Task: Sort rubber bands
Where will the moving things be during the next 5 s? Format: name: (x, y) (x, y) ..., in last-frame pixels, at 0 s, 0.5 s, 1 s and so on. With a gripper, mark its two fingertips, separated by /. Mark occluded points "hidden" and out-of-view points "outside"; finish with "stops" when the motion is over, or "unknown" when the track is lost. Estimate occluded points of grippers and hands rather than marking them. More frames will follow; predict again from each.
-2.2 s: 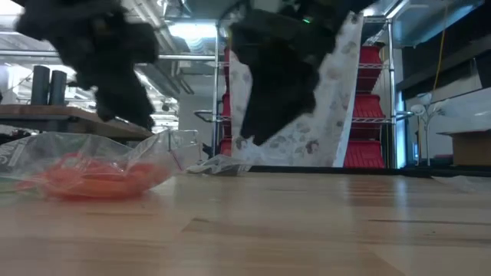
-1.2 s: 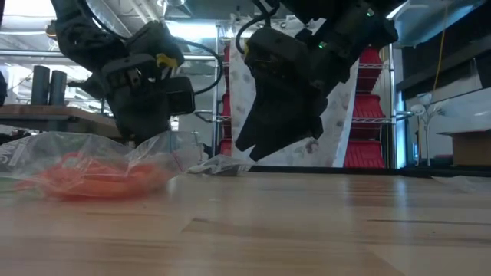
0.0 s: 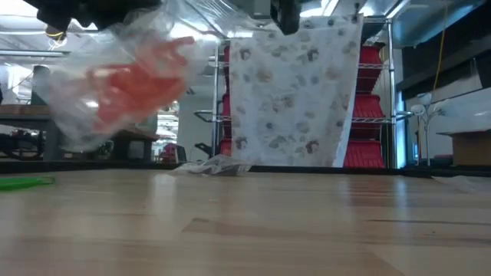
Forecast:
clear zip bag of orange rubber bands: (132, 74) (143, 92) (143, 98) (142, 103) (147, 102) (151, 101) (155, 99) (162, 101) (173, 103) (186, 110) (183, 112)
robot's left gripper: (157, 6)/(157, 6) (165, 24)/(165, 24) (162, 26)/(162, 26) (158, 28)/(158, 28) (159, 26)/(159, 26) (165, 25)/(165, 25) (167, 27)/(167, 27) (167, 27)/(167, 27) (153, 27)/(153, 27) (137, 20)/(137, 20) (149, 46)/(136, 23)
robot's right gripper: outside outside/(208, 30) (171, 33)/(187, 57) (177, 42)/(177, 43) (169, 24)/(179, 49) (171, 24)/(177, 43) (176, 39)/(180, 49) (179, 46)/(179, 46) (182, 48)/(182, 48) (194, 65)/(194, 65) (190, 60)/(190, 60)

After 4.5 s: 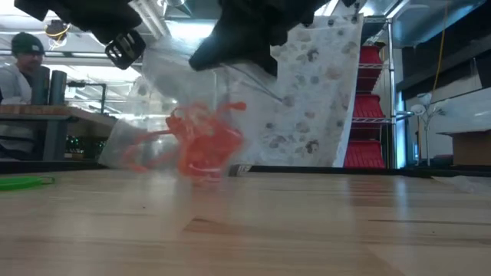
clear zip bag of orange rubber bands: (186, 110) (183, 112) (182, 112) (181, 113) (182, 114) (184, 116) (193, 123) (199, 124) (195, 123) stops
robot's left gripper: (137, 20)/(137, 20) (149, 46)/(136, 23) (167, 47)/(152, 19) (187, 63)/(177, 38) (190, 64)/(184, 49) (190, 60)/(189, 56) (183, 67)/(183, 67) (183, 63)/(183, 63) (184, 61)/(184, 61) (187, 55)/(187, 55) (185, 61)/(185, 61)
robot's right gripper: (194, 65)/(194, 65) (190, 60)/(190, 60) (190, 59)/(190, 59) (189, 59)/(189, 59) (189, 59)/(189, 59) (189, 60)/(189, 60) (205, 78)/(205, 78) (213, 82)/(213, 82) (254, 99)/(257, 112) (227, 88)/(230, 100) (234, 80)/(234, 85)

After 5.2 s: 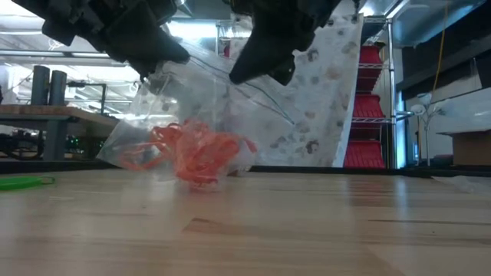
clear zip bag of orange rubber bands: (193, 123) (182, 123) (184, 123) (176, 119) (173, 106) (176, 81) (180, 58) (176, 58) (173, 58) (172, 58) (180, 57)
robot's left gripper: (185, 60)/(185, 60) (187, 50)/(185, 45) (192, 64)/(181, 37) (201, 77)/(193, 57) (200, 72)/(200, 72) outside (189, 4)/(189, 4) stops
robot's right gripper: (233, 82)/(233, 82) (223, 90)/(223, 90) (220, 88)/(220, 88) (207, 75)/(207, 75) (207, 71)/(209, 76) (246, 4)/(247, 29) (250, 0)/(254, 10) (244, 16)/(245, 24) (239, 52)/(240, 56) (252, 32)/(252, 39) (247, 54)/(247, 61)

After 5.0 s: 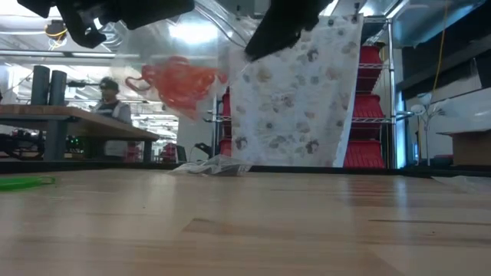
clear zip bag of orange rubber bands: (180, 57) (175, 58) (171, 59) (177, 71) (193, 95) (191, 95) (188, 93) (189, 101) (189, 109) (184, 111) (172, 114)
robot's left gripper: (192, 4)/(192, 4) (192, 3)/(192, 3) (192, 3)/(192, 3) (192, 9)/(190, 6) outside (207, 36)/(204, 12) (212, 48)/(210, 26) (205, 59)/(204, 54) (190, 82)/(190, 82) (188, 84)/(188, 84) (165, 60)/(165, 60)
robot's right gripper: (247, 54)/(247, 61) (228, 37)/(228, 49) (230, 42)/(230, 45) (242, 65)/(242, 65) (255, 76)/(255, 76) (254, 75)/(254, 75) (248, 69)/(248, 70) (248, 70)/(248, 70) (247, 82)/(248, 82) (265, 64)/(268, 73) (274, 47)/(272, 60)

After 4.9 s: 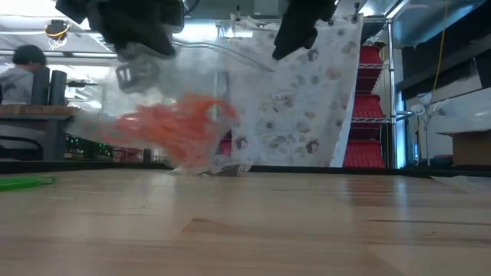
clear zip bag of orange rubber bands: (173, 105) (166, 150) (157, 164) (149, 169) (132, 169) (128, 168) stops
robot's left gripper: (173, 58)/(173, 58) (174, 127)/(176, 119) (171, 118)/(170, 107) (151, 176)/(149, 170) (125, 152)/(114, 146) (164, 157)/(163, 157) (159, 182)/(158, 184) (161, 181)/(160, 182) (161, 181)/(160, 182) (169, 167)/(170, 165) (170, 178)/(172, 178)
robot's right gripper: (277, 43)/(275, 56) (255, 76)/(254, 88) (226, 113)/(228, 120) (238, 184)/(241, 185) (246, 172)/(248, 177) (182, 128)/(190, 134) (176, 136)/(185, 141) (176, 153)/(182, 158) (170, 163)/(176, 167) (174, 183)/(181, 186) (174, 184)/(181, 187)

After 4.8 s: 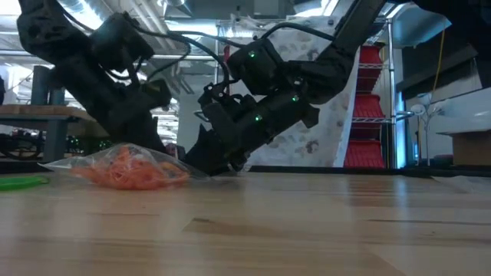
clear zip bag of orange rubber bands: (128, 167) (126, 166) (127, 166) (128, 166) (125, 165) (133, 167) (136, 167) (143, 167) (141, 167) stops
robot's left gripper: (172, 170)/(174, 168) (171, 182)/(173, 182) (164, 187)/(166, 188) (163, 188)/(165, 189) (163, 188)/(164, 189) (173, 164)/(174, 163) (171, 165)/(170, 162) (162, 189)/(161, 190) (162, 190)/(161, 191) (162, 189)/(161, 190) (156, 176)/(154, 175)
robot's right gripper: (174, 184)/(181, 186) (175, 185)/(181, 188) (181, 193)/(188, 195) (186, 198)/(193, 203) (195, 202)/(201, 209) (188, 160)/(196, 168) (213, 161)/(218, 169) (221, 179)/(227, 183) (226, 174)/(231, 178) (239, 175)/(242, 177) (229, 193)/(233, 194)

